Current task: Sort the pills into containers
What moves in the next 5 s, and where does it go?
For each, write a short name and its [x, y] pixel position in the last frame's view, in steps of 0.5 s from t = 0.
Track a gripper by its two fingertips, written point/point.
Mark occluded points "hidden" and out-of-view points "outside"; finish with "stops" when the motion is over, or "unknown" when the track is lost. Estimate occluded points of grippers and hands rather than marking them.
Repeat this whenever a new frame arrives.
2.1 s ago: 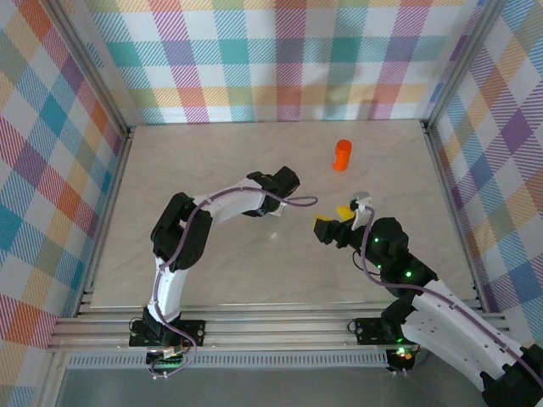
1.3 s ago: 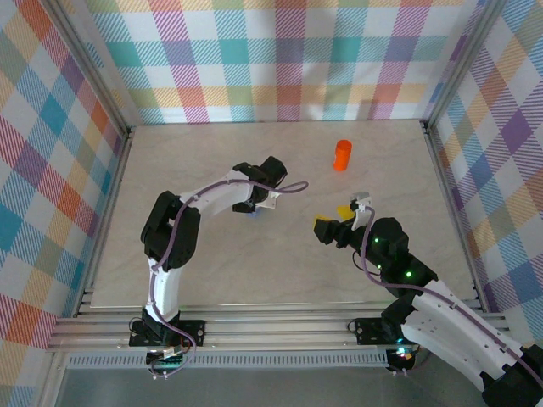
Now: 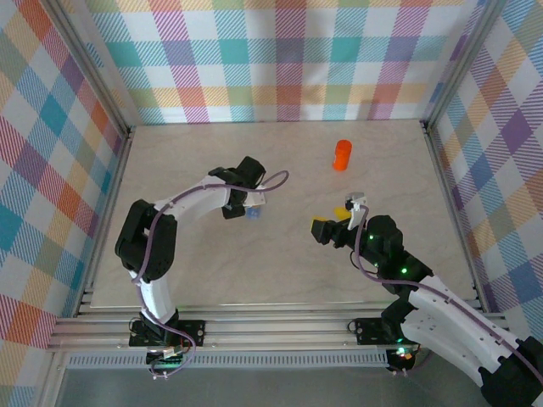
white pill bottle with green cap: hidden hidden [257, 186] [256, 187] [265, 193] [270, 193] [272, 192] [274, 193] [275, 201] [296, 201] [298, 201]
robot's left gripper: [228, 197]/[231, 210] [229, 198]/[234, 211] [237, 190]/[247, 201] [251, 185]/[261, 199] [267, 195]/[273, 211] [272, 197]/[278, 212] [272, 198]/[279, 212] [275, 198]/[282, 213] [265, 183]/[284, 212] [238, 189]/[264, 211] [225, 185]/[255, 197]
robot's right gripper: [312, 218]/[333, 210] [311, 218]/[331, 211] [306, 207]/[327, 200] [289, 188]/[305, 171] [270, 198]/[276, 183] [268, 199]/[272, 187] [266, 198]/[271, 188] [265, 199]/[269, 191] [264, 203]/[272, 196] [291, 191]/[303, 187] [289, 192]/[301, 190]

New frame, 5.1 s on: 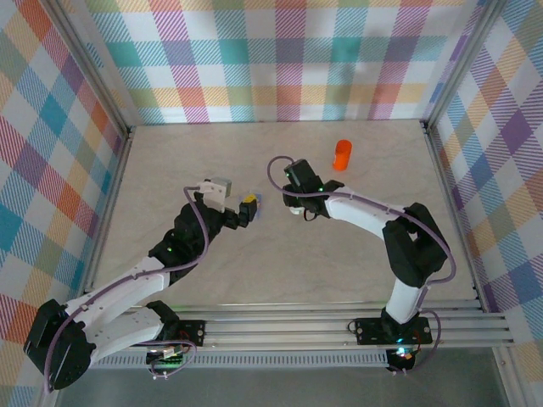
robot's left gripper: [221, 185]/[251, 195] [210, 188]/[241, 192] [218, 190]/[245, 189] [259, 183]/[275, 181] [273, 190]/[286, 189] [278, 192]/[291, 191] [284, 192]/[293, 191] [286, 193]/[294, 192] [288, 195]/[295, 194] stops
robot's right gripper: [289, 193]/[301, 191] [287, 199]/[304, 198] [287, 188]/[307, 186] [306, 182]/[315, 182] [298, 188]/[307, 188] [297, 195]/[306, 193] stops

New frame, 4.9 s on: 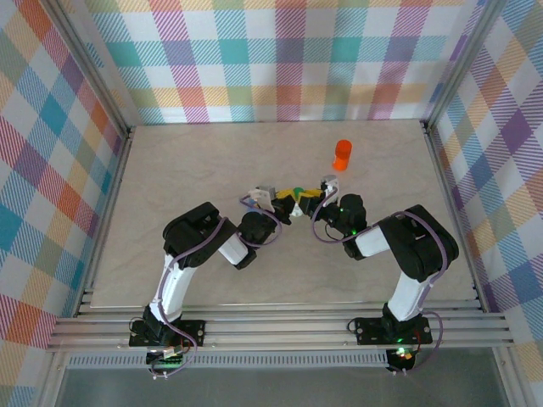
white pill bottle with green cap: [297, 202] [298, 200] [301, 197] [299, 196] [297, 196] [300, 190] [306, 175] stops
robot's left gripper: [291, 195]/[293, 196] [295, 191]/[297, 192] [294, 189]/[300, 190] [275, 182]/[286, 184] [228, 194]/[246, 195] [211, 198]/[230, 196] [215, 205]/[231, 203] [229, 198]/[239, 196] [236, 199]/[243, 198] [239, 199]/[244, 199] [244, 196]/[245, 196]
robot's right gripper: [301, 195]/[307, 193] [303, 191]/[309, 189] [305, 186]/[316, 186] [306, 186]/[321, 184] [294, 194]/[310, 192] [295, 186]/[309, 185] [301, 164]/[319, 165] [302, 160]/[322, 161] [302, 167]/[323, 167] [303, 174]/[323, 174] [303, 176]/[324, 176]

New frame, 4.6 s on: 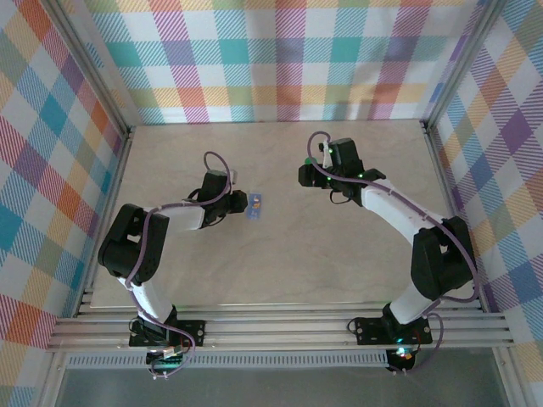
small blue pill organizer: [254, 206] [257, 205] [260, 205] [271, 211] [284, 219] [292, 224] stops
robot's left gripper: [240, 200]/[244, 199] [245, 196]/[246, 196] [248, 196]/[249, 196] [274, 200]/[274, 200] [285, 211]/[290, 215] [274, 193]/[282, 196] [268, 205]/[274, 205] [280, 208]/[286, 209] [283, 214]/[290, 215] [287, 217]/[294, 218] [284, 224]/[294, 227]
robot's right gripper: [303, 174]/[323, 174] [303, 177]/[324, 177] [301, 187]/[320, 187] [306, 192]/[325, 192] [315, 203]/[336, 204] [309, 212]/[328, 213] [303, 211]/[321, 211] [304, 212]/[320, 213] [305, 213]/[318, 214] [304, 213]/[314, 215] [305, 214]/[313, 215]

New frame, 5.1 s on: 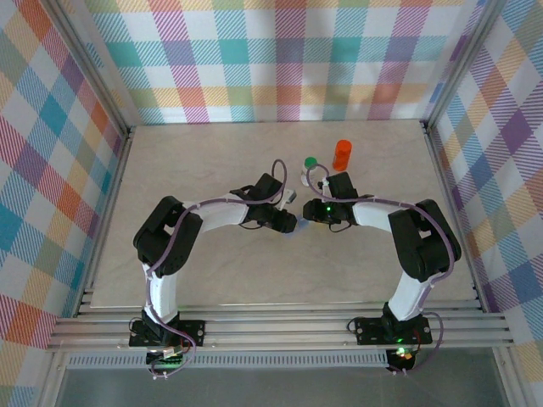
robot's left gripper: [284, 223]/[293, 227] [288, 216]/[297, 221] [289, 219]/[297, 224] [291, 222]/[297, 225] [291, 224]/[296, 225] [291, 224]/[296, 224] [287, 216]/[292, 217] [231, 179]/[259, 185] [141, 225]/[170, 213] [170, 208]/[199, 204] [171, 206]/[200, 202]
robot's right gripper: [305, 214]/[313, 215] [304, 214]/[313, 215] [305, 213]/[314, 215] [307, 214]/[316, 217] [310, 218]/[316, 221] [300, 227]/[303, 229] [302, 222]/[306, 224] [335, 189]/[359, 193] [357, 205]/[387, 206] [363, 195]/[392, 197] [357, 197]/[385, 196]

